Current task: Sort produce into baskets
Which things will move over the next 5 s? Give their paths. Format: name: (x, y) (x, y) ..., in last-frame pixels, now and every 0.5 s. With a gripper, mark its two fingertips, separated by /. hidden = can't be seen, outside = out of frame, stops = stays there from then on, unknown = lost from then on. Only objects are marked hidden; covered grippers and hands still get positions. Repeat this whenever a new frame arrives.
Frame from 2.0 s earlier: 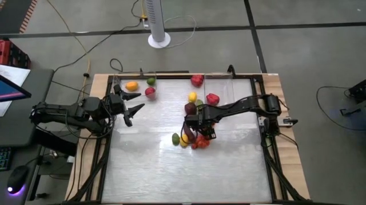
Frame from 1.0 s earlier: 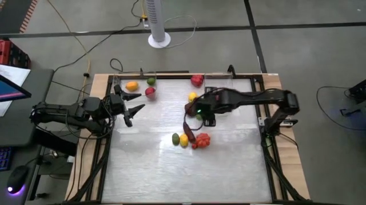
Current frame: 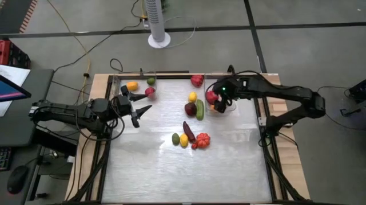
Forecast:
robot's left gripper: (148, 96)/(152, 105) (162, 130)/(160, 138) (168, 131)/(169, 140) (175, 130)/(178, 141) (175, 133)/(178, 144) (177, 134)/(180, 143) (179, 135)/(181, 140) (173, 129)/(174, 133) (175, 138)/(178, 147) (177, 136)/(180, 146) (179, 140)/(181, 145)
robot's right gripper: (212, 102)/(218, 90) (202, 118)/(205, 103) (203, 137)/(206, 122) stops

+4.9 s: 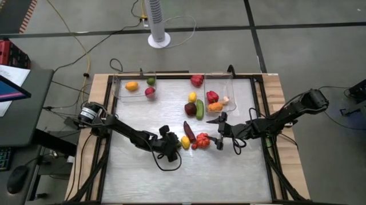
green avocado: (176, 143) (165, 120) hidden hidden hidden (138, 88) (138, 88) (138, 88) hidden hidden hidden
robot's left gripper: (179, 139)/(181, 145) (167, 114)/(170, 120) (143, 83)/(148, 88) (154, 87)/(160, 95) (185, 128)/(186, 139) (189, 138)/(188, 149) (187, 140)/(187, 148) (178, 126)/(178, 133) (144, 82)/(149, 87) (132, 78)/(139, 83) (165, 96)/(170, 105)

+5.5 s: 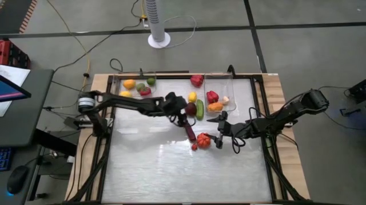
dark purple round fruit: (190, 109) (192, 110) (194, 110) (194, 110) (193, 111) (193, 110) (193, 110) (188, 108) hidden hidden (133, 87)
robot's left gripper: (184, 105)/(189, 113) (189, 104)/(195, 114) (191, 104)/(196, 113) (192, 106)/(194, 112) (192, 104)/(195, 112) (192, 101)/(197, 111) (193, 105)/(198, 114) (184, 100)/(188, 108) (146, 78)/(154, 85) (141, 78)/(153, 86) (176, 86)/(183, 96)

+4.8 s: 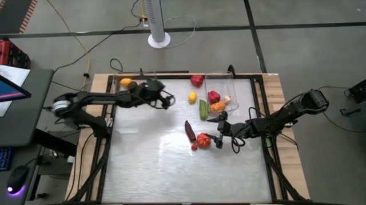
red-orange pumpkin: (204, 140) (204, 140) (204, 140) (204, 140) (204, 140) (204, 140) (204, 140) (203, 140) (206, 135) (212, 128) (218, 126)
robot's left gripper: (165, 87)/(173, 96) (191, 91)/(197, 101) (189, 94)/(195, 102) (192, 95)/(196, 102) (195, 90)/(199, 96) (193, 98)/(196, 106) (180, 112)/(183, 121) (169, 114)/(172, 123) (167, 117)/(170, 126) stops
robot's right gripper: (204, 134)/(207, 121) (205, 136)/(207, 122) (204, 136)/(207, 123) (204, 136)/(207, 122) (204, 136)/(207, 122) (205, 138)/(208, 124) (201, 145)/(201, 130) (201, 147)/(201, 133) (201, 141)/(201, 129) (205, 134)/(205, 122) (218, 136)/(219, 121)

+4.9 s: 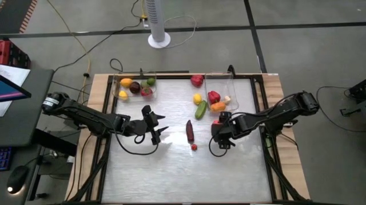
red-orange pumpkin: (218, 126) (218, 125) (223, 127) (228, 130) (230, 130) (232, 130) (236, 131) (238, 133) (232, 128) (228, 108) (217, 105)
robot's left gripper: (165, 118)/(168, 126) (165, 119)/(168, 127) (164, 119)/(167, 127) (164, 119)/(167, 127) (165, 118)/(167, 127) (166, 117)/(168, 126) (168, 116)/(170, 125) (168, 115)/(170, 124) (169, 115)/(171, 124) (172, 111)/(174, 121) (156, 103)/(158, 115)
robot's right gripper: (217, 137)/(218, 122) (218, 135)/(220, 121) (220, 134)/(220, 125) (221, 136)/(223, 124) (222, 137)/(228, 124) (221, 136)/(230, 126) (227, 133)/(237, 125) (230, 134)/(238, 127) (226, 130)/(234, 123) (222, 108)/(230, 100) (213, 99)/(221, 88)

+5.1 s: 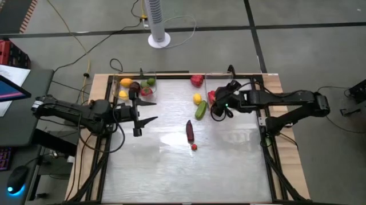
purple eggplant: (190, 132) (190, 132) (190, 130) (191, 129) (194, 121) (216, 98) (221, 92) stops
small red strawberry: (194, 147) (194, 147) (198, 147) (202, 147) (206, 147) (206, 147) hidden hidden hidden (204, 145) (200, 142)
red bell pepper: (214, 96) (214, 95) (214, 95) (214, 95) (214, 95) (213, 90) stops
robot's left gripper: (156, 104)/(158, 116) (155, 103)/(157, 114) (156, 112)/(157, 124) (155, 107)/(157, 118) (155, 106)/(157, 118) (155, 106)/(157, 118) (155, 107)/(157, 118) (156, 106)/(158, 117) (156, 106)/(158, 117) (156, 107)/(158, 118) (170, 125)/(171, 134)
robot's right gripper: (212, 100)/(221, 88) (192, 135)/(197, 121) (186, 141)/(192, 129) (188, 139)/(192, 130) (195, 125)/(199, 119) (216, 98)/(222, 92) (199, 124)/(202, 114) (202, 154)/(203, 140) (204, 152)/(206, 140) (205, 148)/(206, 142) (193, 141)/(194, 136)

